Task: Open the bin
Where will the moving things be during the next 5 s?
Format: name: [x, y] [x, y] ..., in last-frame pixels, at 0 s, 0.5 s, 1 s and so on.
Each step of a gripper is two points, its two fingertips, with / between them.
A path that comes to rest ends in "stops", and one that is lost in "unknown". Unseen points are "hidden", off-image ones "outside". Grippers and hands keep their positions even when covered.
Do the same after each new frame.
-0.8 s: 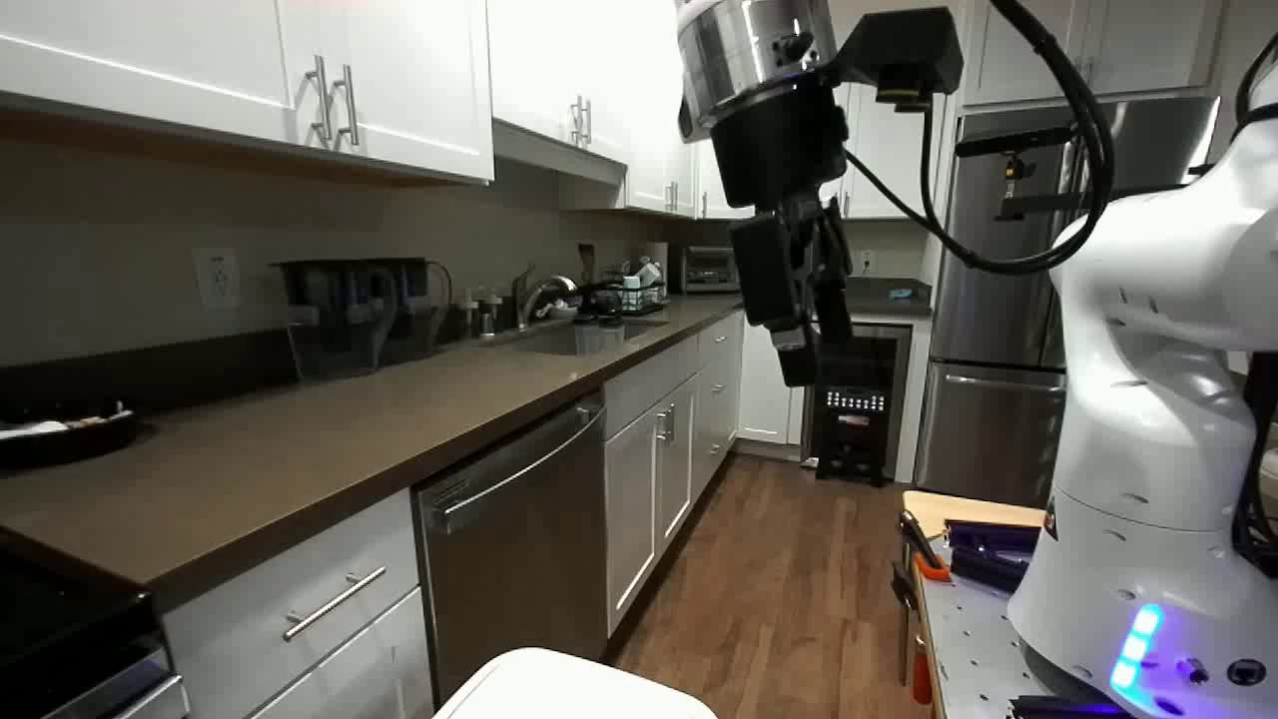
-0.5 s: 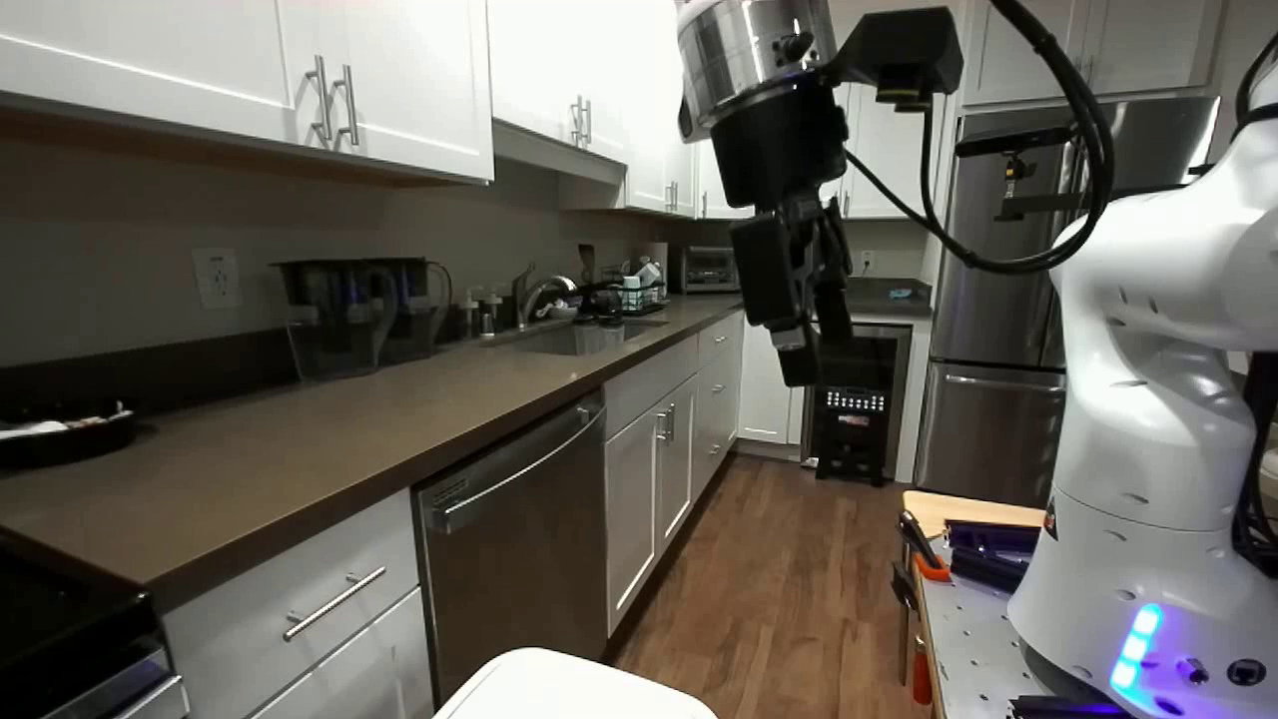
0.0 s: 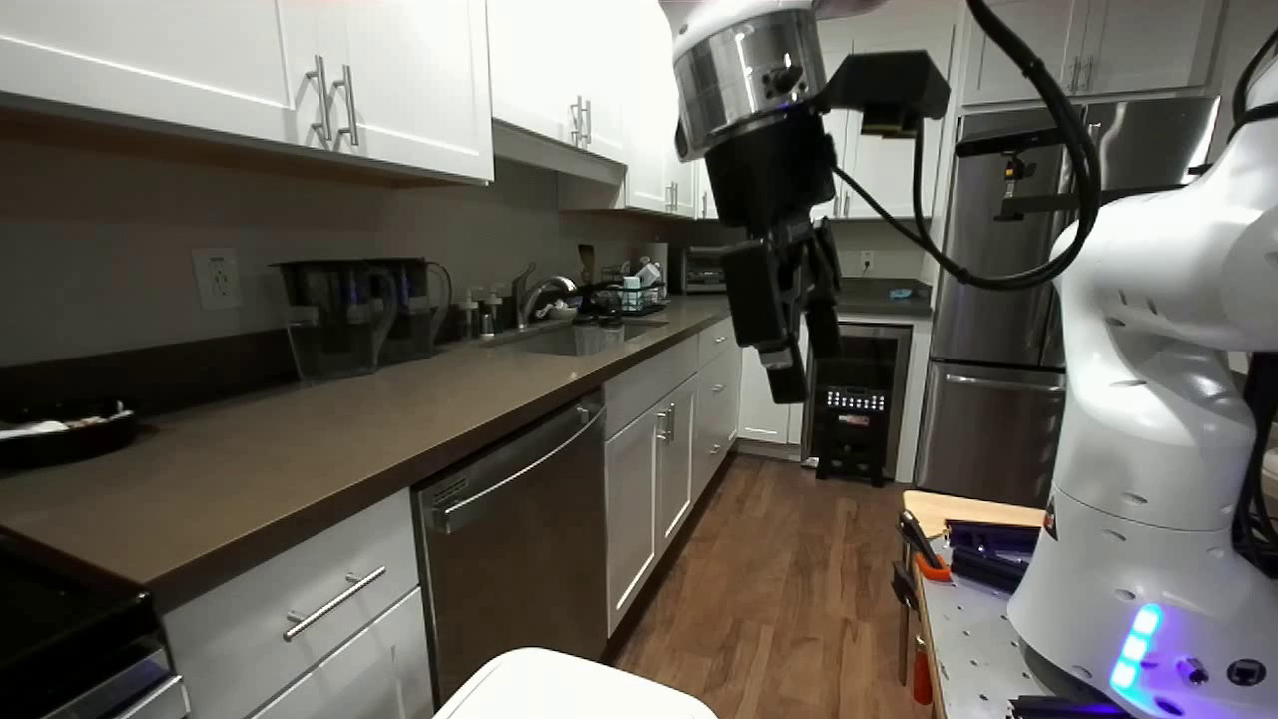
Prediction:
black robot gripper: [789, 397]/[825, 354] [678, 465]/[739, 429] [609, 555]/[673, 517] [604, 611]/[666, 568] [600, 668]/[658, 618] [632, 716]/[683, 675] outside outside outside outside outside

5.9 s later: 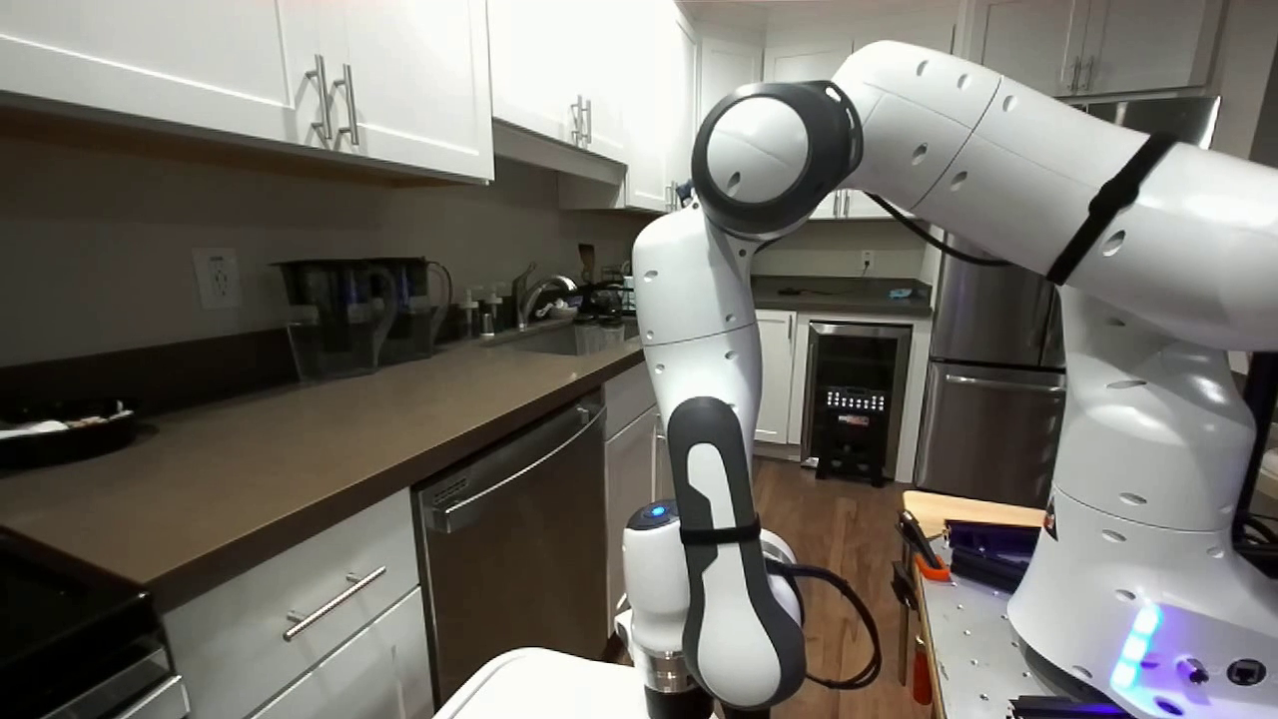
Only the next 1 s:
white bin lid: [571, 697] [509, 652] [453, 637]

